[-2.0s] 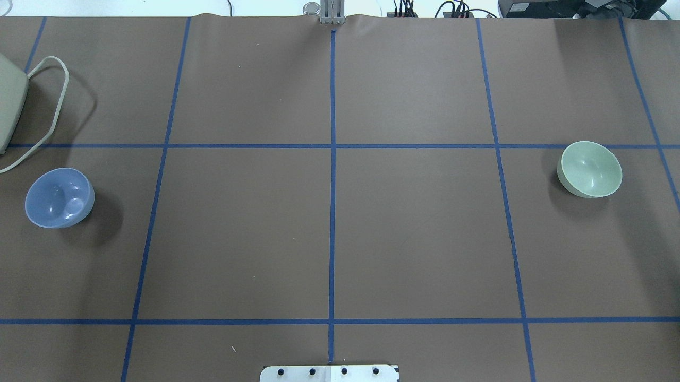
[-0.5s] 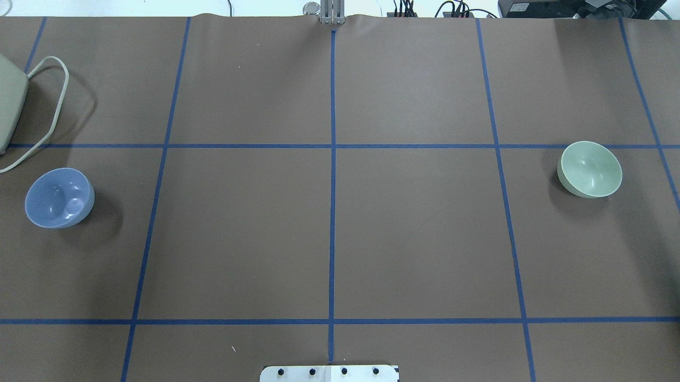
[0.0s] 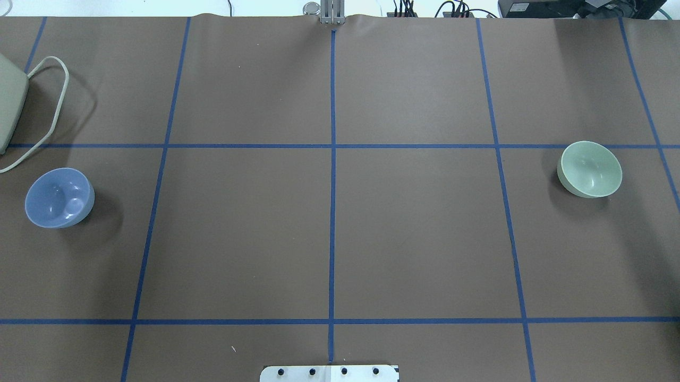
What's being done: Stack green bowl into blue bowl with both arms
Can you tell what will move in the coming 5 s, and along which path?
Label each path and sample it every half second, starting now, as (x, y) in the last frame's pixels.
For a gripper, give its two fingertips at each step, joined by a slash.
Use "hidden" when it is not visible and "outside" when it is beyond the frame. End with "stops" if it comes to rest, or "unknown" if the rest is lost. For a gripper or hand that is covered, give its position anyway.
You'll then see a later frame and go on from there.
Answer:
blue bowl: (59, 198) (59, 198) (59, 198) (59, 198) (67, 197) (82, 195) (163, 166) (288, 184) (323, 192) (337, 196) (338, 197)
robot's left gripper: outside outside outside/(16, 182) (2, 186)/(36, 196) (26, 195)/(38, 199) (52, 189)/(54, 189) (135, 161)/(137, 161) (256, 181)/(258, 181) (300, 190)/(302, 190) (307, 194)/(309, 194) (303, 194)/(316, 194)

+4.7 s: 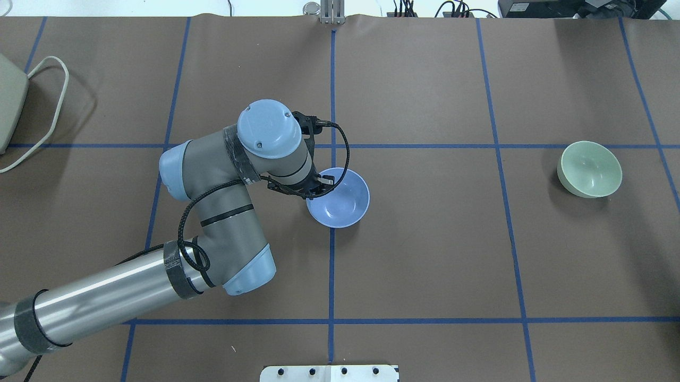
green bowl: (590, 170) (590, 170) (590, 170) (590, 170) (590, 170) (590, 170) (590, 170) (588, 170) (572, 162) (517, 132) (436, 152)
robot's left gripper: (308, 194)/(310, 195) (296, 188)/(319, 189) (209, 150)/(253, 157) (13, 83)/(58, 100) outside outside outside outside outside outside outside
robot's right gripper: outside outside outside (665, 147)/outside (640, 155)/outside (614, 156)/(652, 149) (606, 157)/(632, 151) (606, 161)/(612, 160) (600, 161)/(602, 160) (543, 125)/(545, 125) (442, 135)/(444, 135)

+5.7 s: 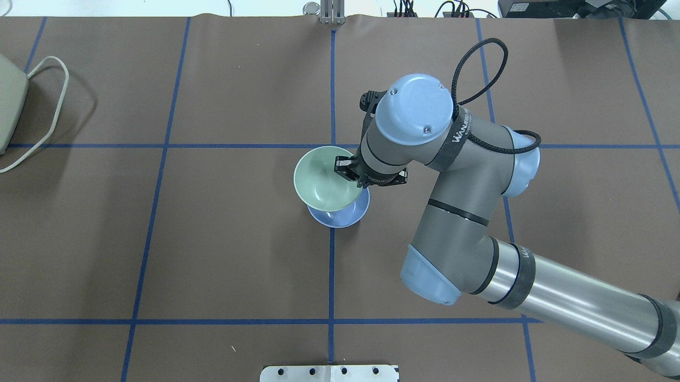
green bowl: (328, 178) (332, 185) (335, 191) stops
robot's right gripper: (360, 183)/(363, 184) (365, 191)/(367, 192) (364, 194)/(366, 194) (364, 196)/(366, 196) (367, 197)/(369, 198) (366, 197)/(369, 197) (362, 166)/(398, 171) (457, 100)/(498, 102) (625, 98)/(667, 91) outside outside

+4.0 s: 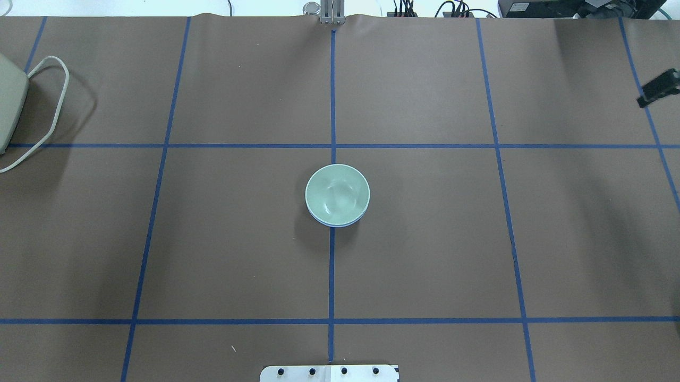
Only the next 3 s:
robot's right gripper: (639, 103)/outside outside outside stops

